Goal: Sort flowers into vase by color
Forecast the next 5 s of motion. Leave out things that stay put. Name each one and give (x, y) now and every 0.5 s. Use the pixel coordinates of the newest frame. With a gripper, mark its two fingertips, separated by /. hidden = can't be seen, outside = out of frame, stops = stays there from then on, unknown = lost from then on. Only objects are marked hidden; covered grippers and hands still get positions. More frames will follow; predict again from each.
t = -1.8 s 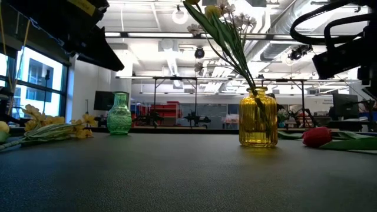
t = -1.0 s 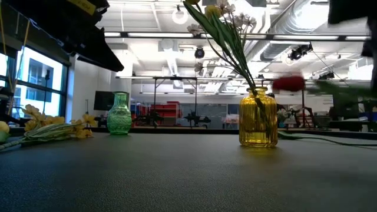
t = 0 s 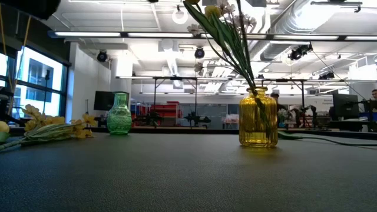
red tulip: (242, 21) (233, 21) (235, 21) (181, 21) (133, 31) (123, 27) (123, 37) (126, 51) (126, 63) (117, 64) (109, 64)
left gripper: outside outside outside outside (138, 32)/(135, 36) (128, 26)/(125, 29) (128, 35)/(125, 38) (131, 48)/(127, 51) (128, 51)/(123, 55) (116, 41)/(108, 47) (113, 32)/(101, 38)

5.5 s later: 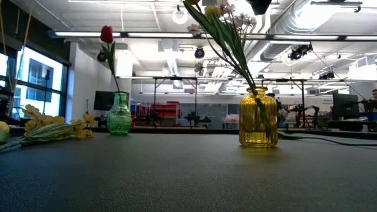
red tulip: (111, 64) (111, 64) (111, 64) (108, 64) (104, 65) stops
bunch of small yellow flowers: (50, 129) (50, 129) (50, 129) (50, 129) (50, 129) (50, 129) (50, 129) (50, 129) (50, 130) (51, 131) (64, 130)
left gripper: outside outside (115, 55)/(108, 60) (114, 42)/(107, 46) (110, 23)/(107, 25) (90, 37)/(85, 40) (59, 70)/(53, 72) (40, 101)/(31, 102) (46, 128)/(31, 130) (42, 123)/(31, 123) (53, 117)/(43, 118)

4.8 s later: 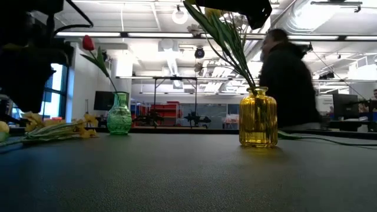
bunch of small yellow flowers: (52, 130) (87, 130) (103, 130) (104, 131) (121, 131) (111, 131) (100, 131) (95, 131) (114, 131) (134, 68) (152, 41)
left gripper: (38, 112)/(28, 112) (82, 127)/(72, 128) (101, 115)/(91, 120) (117, 128)/(104, 135) (145, 132)/(137, 134) (118, 129)/(108, 130) (90, 125)/(80, 125) (83, 142)/(71, 138) (88, 143)/(81, 143) (122, 82)/(117, 85) (151, 51)/(146, 55)
right gripper: (196, 5)/(193, 0) (196, 6)/(192, 0) (196, 8)/(191, 0) (196, 7)/(191, 0) (196, 6)/(191, 0) (196, 6)/(191, 0) (196, 6)/(191, 0) (196, 6)/(191, 0) (191, 10)/(186, 0) (190, 15)/(185, 0) (188, 17)/(184, 0)

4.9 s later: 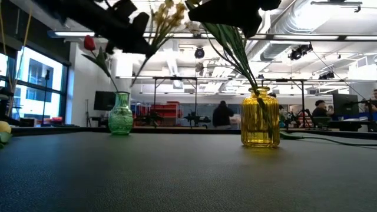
bunch of small yellow flowers: (156, 40) (136, 43) (133, 55) (129, 67) (127, 75) stops
yellow tulip: (4, 134) (4, 134) (4, 134) (4, 134) (4, 134) (4, 134) (4, 134) (4, 134) (32, 136) (112, 137) (124, 135)
left gripper: (154, 51)/(150, 55) (138, 52)/(133, 56) (137, 51)/(132, 59) (136, 49)/(131, 62) (133, 39)/(127, 52) (127, 17)/(118, 22) outside outside outside (92, 106)/(88, 112) (112, 114)/(102, 119)
right gripper: (188, 16)/(184, 0) (188, 18)/(183, 0) (187, 19)/(181, 0) (186, 21)/(180, 1) (185, 22)/(179, 1) (185, 22)/(179, 2) (188, 25)/(181, 3) (191, 28)/(184, 4) (192, 30)/(186, 5) (190, 30)/(186, 8) (190, 31)/(186, 9)

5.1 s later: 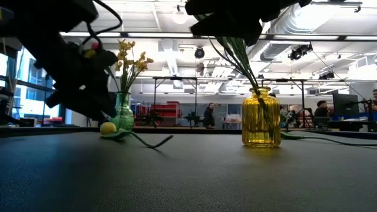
yellow tulip: (127, 135) (137, 135) (144, 135) (143, 134) (143, 134) (143, 134) (141, 133) (124, 131) (100, 131) (115, 138) (118, 139)
left gripper: (115, 115)/(105, 121) (132, 133)/(115, 140) (145, 130)/(130, 138) (140, 134)/(132, 138) (142, 134)/(137, 138) (148, 132)/(143, 138) (153, 130)/(148, 137) (154, 125)/(149, 129) (152, 107)/(148, 110) (115, 76)/(110, 79) (85, 71)/(81, 76)
right gripper: (190, 31)/(186, 9) (191, 32)/(186, 12) (191, 34)/(187, 13) (191, 34)/(187, 13) (190, 37)/(184, 17) (188, 42)/(179, 23) (188, 41)/(182, 23) (199, 22)/(207, 9) (210, 46)/(213, 25) (148, 103)/(164, 101) (136, 140)/(152, 135)

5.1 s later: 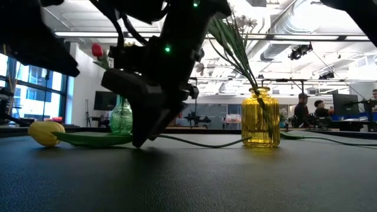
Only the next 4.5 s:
yellow tulip: (118, 139) (135, 120) (233, 65) (330, 11) (306, 18) (259, 12) (257, 19) (255, 26) (257, 31) (263, 37)
left gripper: (80, 72)/(75, 77) (68, 64)/(60, 69) (69, 47)/(64, 53) (71, 31)/(67, 37) (90, 37)/(87, 49) (94, 45)/(91, 58) (95, 43)/(92, 57) (96, 42)/(93, 56) stops
right gripper: (137, 147)/(152, 139) (129, 122)/(134, 121) (204, 62)/(207, 61) (278, 3)/(280, 0) (286, 20)/(286, 14) outside outside (244, 23)/(246, 20) (244, 30)/(248, 31) (245, 43)/(250, 49)

